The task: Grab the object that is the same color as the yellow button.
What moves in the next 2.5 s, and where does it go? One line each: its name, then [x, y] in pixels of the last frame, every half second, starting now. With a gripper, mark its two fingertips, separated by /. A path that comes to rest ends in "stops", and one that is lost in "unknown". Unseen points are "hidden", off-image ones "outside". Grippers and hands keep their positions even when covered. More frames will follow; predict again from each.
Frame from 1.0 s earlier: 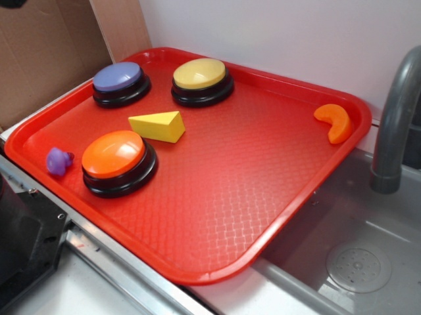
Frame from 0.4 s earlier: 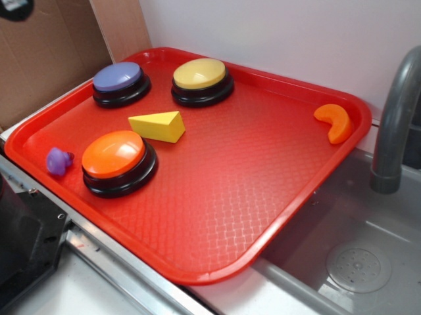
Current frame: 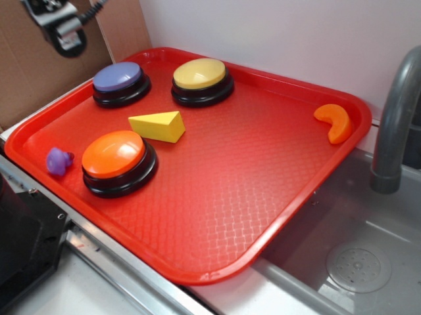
yellow cheese wedge: [159, 127] [159, 127] [159, 127] [153, 125] [148, 123] [142, 121]
robot's right gripper: [59, 26]/[81, 46] [111, 61]/[126, 84] [144, 97]/[157, 119] [156, 118]/[167, 140] [172, 118]/[179, 135] [161, 118]/[170, 132]

